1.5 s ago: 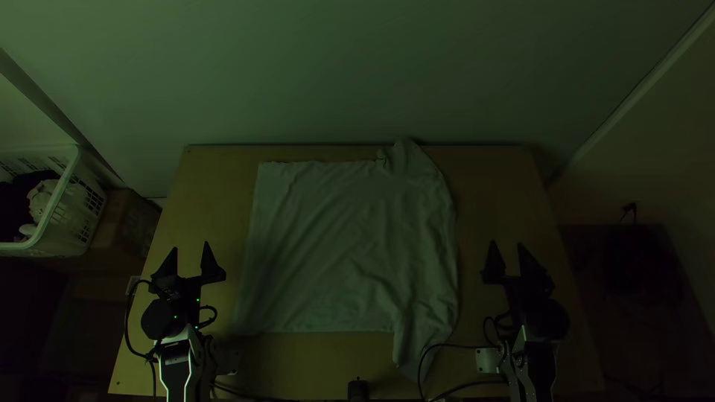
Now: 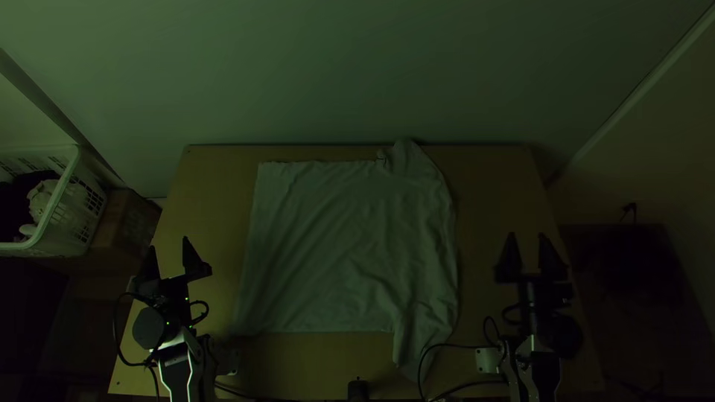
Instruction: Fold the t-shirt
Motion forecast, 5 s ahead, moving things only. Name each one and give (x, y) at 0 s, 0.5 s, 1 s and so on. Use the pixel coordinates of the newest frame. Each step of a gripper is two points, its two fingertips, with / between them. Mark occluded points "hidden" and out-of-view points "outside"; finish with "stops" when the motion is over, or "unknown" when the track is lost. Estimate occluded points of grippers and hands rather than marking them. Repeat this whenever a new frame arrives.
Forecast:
robot's left gripper: (153, 245)/(189, 234) (104, 222)/(152, 212) (65, 163)/(118, 153) (79, 98)/(130, 91) (142, 89)/(186, 85) (185, 119)/(221, 116) (218, 143)/(249, 142) (236, 156)/(263, 155) (243, 160)/(269, 159) (245, 163)/(271, 165) (247, 163)/(273, 165)
robot's right gripper: (510, 231)/(542, 231) (547, 210)/(588, 209) (570, 144)/(616, 146) (562, 78)/(608, 82) (515, 66)/(554, 72) (476, 95)/(508, 101) (456, 121)/(484, 129) (447, 137)/(474, 144) (446, 140)/(472, 148) (445, 140)/(471, 148) (434, 155)/(459, 163)

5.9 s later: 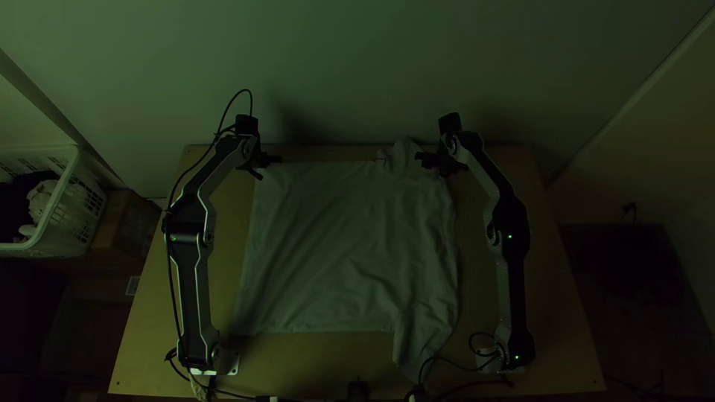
robot's left gripper: (245, 161)/(272, 162) (242, 157)/(269, 157) (237, 155)/(264, 155) (238, 151)/(265, 150) (230, 157)/(258, 154) (226, 176)/(255, 174) (224, 200)/(253, 198) (226, 218)/(255, 217) (227, 217)/(256, 216) (218, 239)/(248, 243) (216, 275)/(245, 285)
robot's right gripper: (421, 165)/(445, 170) (427, 163)/(451, 169) (435, 154)/(459, 161) (435, 142)/(461, 148) (440, 154)/(467, 158) (442, 179)/(471, 181) (441, 211)/(471, 211) (440, 231)/(470, 229) (451, 237)/(482, 235) (457, 257)/(491, 260) (443, 306)/(475, 311)

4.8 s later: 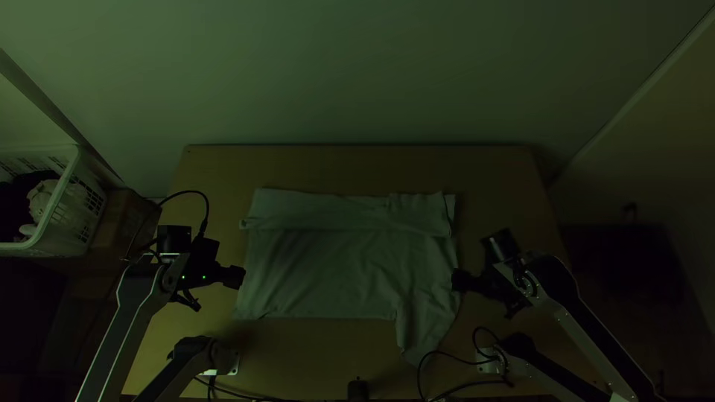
light grey t-shirt: (354, 261) (354, 261) (354, 261) (354, 261) (354, 261) (354, 260) (354, 259) (355, 255) (355, 250) (355, 236) (355, 228)
robot's left gripper: (216, 264)/(246, 272) (217, 278)/(245, 290) (221, 278)/(247, 291) (213, 293)/(236, 311) (218, 298)/(236, 322) (227, 301)/(240, 327) (233, 295)/(248, 320) (224, 293)/(240, 316) (228, 259)/(246, 281) (229, 234)/(248, 255) (234, 210)/(253, 229)
robot's right gripper: (451, 283)/(484, 290) (438, 318)/(469, 321) (430, 326)/(460, 325) (430, 327)/(460, 323) (430, 326)/(460, 323) (429, 325)/(459, 322) (430, 317)/(460, 314) (442, 302)/(472, 299) (442, 284)/(473, 282) (446, 254)/(477, 255) (444, 227)/(474, 229)

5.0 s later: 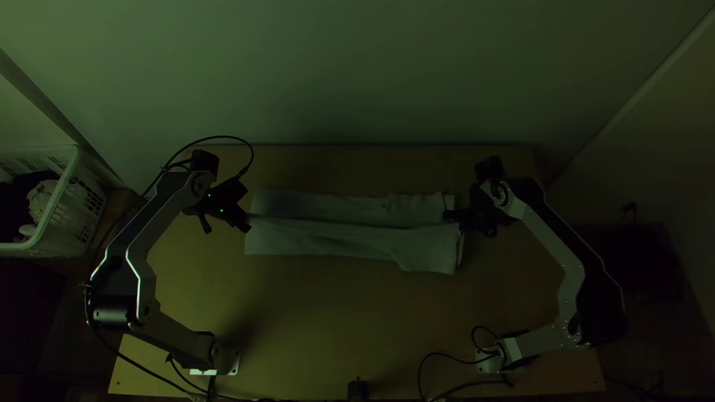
light grey t-shirt: (355, 228) (354, 223) (353, 221) (352, 220) (352, 220) (352, 220) (353, 220) (349, 220) (335, 220) (296, 218) (299, 216)
robot's left gripper: (234, 210)/(253, 229) (239, 191)/(259, 208) (243, 191)/(263, 205) (238, 188)/(259, 192) (230, 200)/(247, 196) (235, 214)/(251, 208) (261, 215)/(277, 211) (278, 215)/(296, 212) (250, 219)/(270, 212) (203, 207)/(227, 199) (217, 199)/(244, 198)
robot's right gripper: (444, 227)/(474, 229) (442, 205)/(471, 208) (442, 189)/(470, 191) (456, 164)/(485, 168) (473, 141)/(502, 149) (490, 125)/(521, 135) (495, 123)/(526, 134) (497, 121)/(529, 133) (495, 130)/(526, 141) (494, 139)/(524, 150) (499, 145)/(530, 156)

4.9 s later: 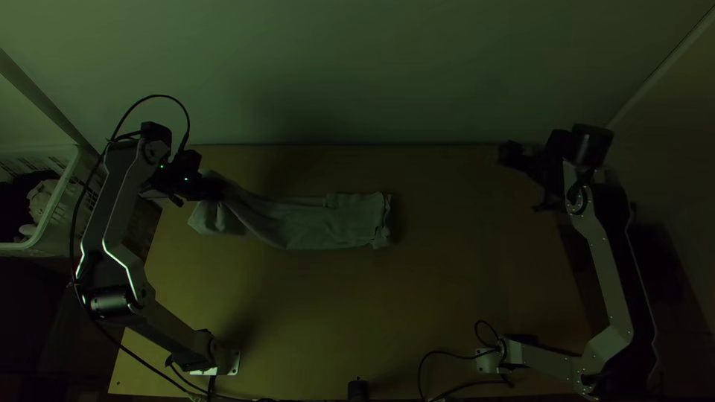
light grey t-shirt: (296, 217) (310, 215) (328, 217) (338, 219) stops
robot's left gripper: (209, 200)/(236, 198) (255, 183)/(284, 190) (308, 195)/(336, 203) (338, 199)/(366, 205) (362, 196)/(390, 202) (314, 150)/(345, 152) (218, 127)/(253, 126) (140, 152)/(178, 144) (144, 194)/(182, 186) (174, 233)/(209, 229) (179, 246)/(213, 241)
robot's right gripper: (496, 144)/(527, 155) (502, 156)/(533, 168) (503, 171)/(533, 183) (501, 185)/(531, 198) (497, 195)/(526, 207) (493, 181)/(525, 188) (526, 141)/(565, 145) (565, 168)/(611, 169) (549, 208)/(594, 207) (523, 227)/(561, 228) (494, 239)/(526, 241)

